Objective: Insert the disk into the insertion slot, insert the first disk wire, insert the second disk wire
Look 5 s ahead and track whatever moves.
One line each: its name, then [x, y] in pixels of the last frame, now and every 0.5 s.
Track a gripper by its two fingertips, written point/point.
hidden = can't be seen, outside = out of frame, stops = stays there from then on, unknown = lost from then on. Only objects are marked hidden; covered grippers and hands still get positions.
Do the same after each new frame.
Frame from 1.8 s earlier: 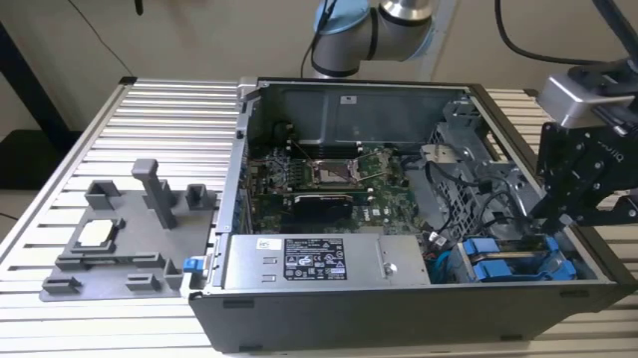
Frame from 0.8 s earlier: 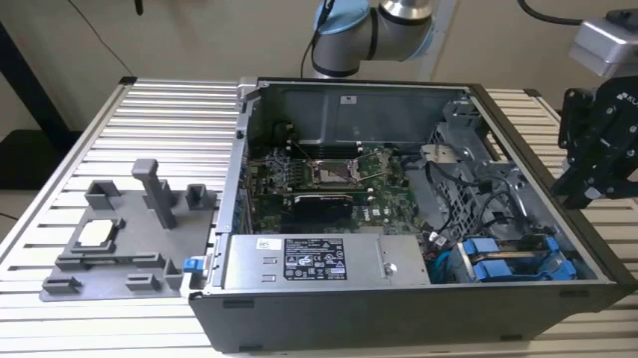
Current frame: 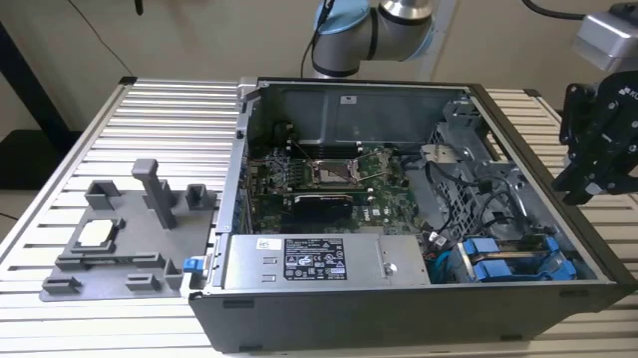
gripper: [562, 190]/[573, 202] [555, 180]/[565, 191] [543, 172]/[553, 183] [528, 171]/[537, 182] [513, 173]/[521, 184] [498, 172]/[506, 182] [493, 170]/[501, 180] [486, 174]/[494, 184] [482, 180]/[490, 189] [481, 185]/[489, 194] [479, 186]/[487, 195]

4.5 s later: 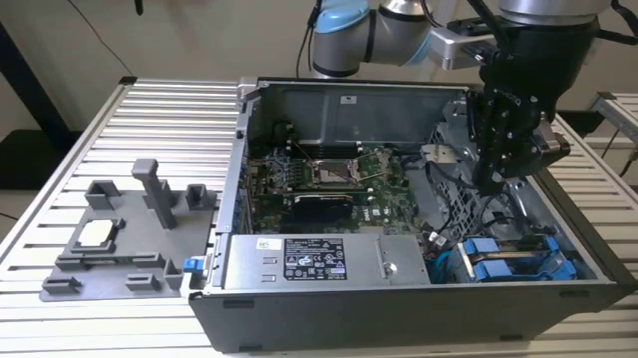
black disk cable with connector: [462, 183] [461, 183] [461, 184] [461, 184] [460, 184] [460, 185] [460, 185] [464, 188] [467, 190] [470, 192] [474, 194]
gripper: [481, 185]/[489, 194] [479, 186]/[487, 195] [481, 187]/[489, 196] [479, 189]/[487, 198] [477, 191]/[485, 200] [477, 192]/[484, 200] [479, 194]/[482, 198] [479, 195]/[482, 199] [486, 204]/[489, 207] [495, 214]/[498, 218] [504, 224]/[508, 228]

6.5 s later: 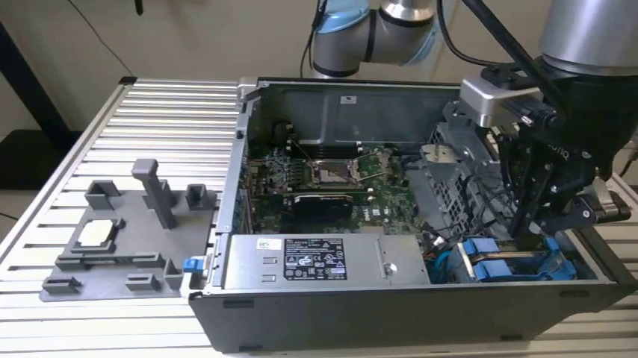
gripper: [521, 237]/[525, 242] [513, 226]/[516, 230] [506, 215]/[509, 219] [505, 213]/[508, 218] [508, 214]/[511, 218] [513, 214]/[515, 219] [518, 216]/[521, 221] [518, 215]/[521, 220] [516, 213]/[519, 218] [516, 214]/[519, 219] [516, 218]/[519, 223]

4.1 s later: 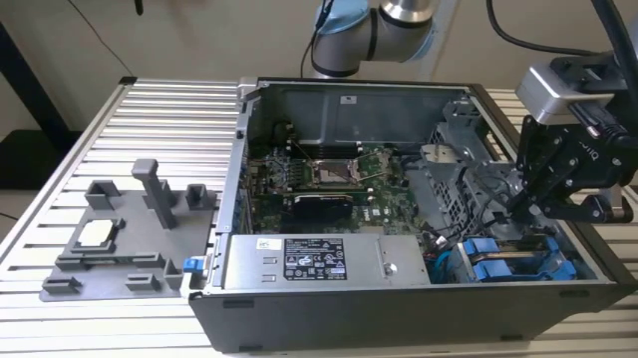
gripper: [516, 213]/[519, 217] [516, 215]/[519, 220] [516, 219]/[519, 224] [518, 224]/[521, 229] [518, 228]/[521, 233] [517, 229]/[519, 234] [515, 231]/[518, 236] [513, 234]/[516, 239] [512, 236]/[515, 241] stops

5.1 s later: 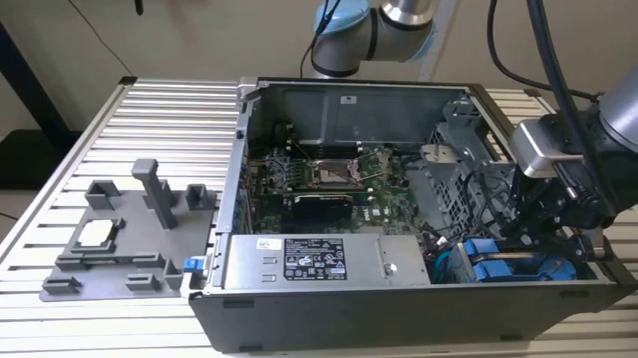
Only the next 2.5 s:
gripper: [510, 239]/[513, 244] [511, 233]/[516, 243] [515, 225]/[521, 236] [521, 217]/[527, 228] [530, 207]/[536, 218] [530, 206]/[537, 217]

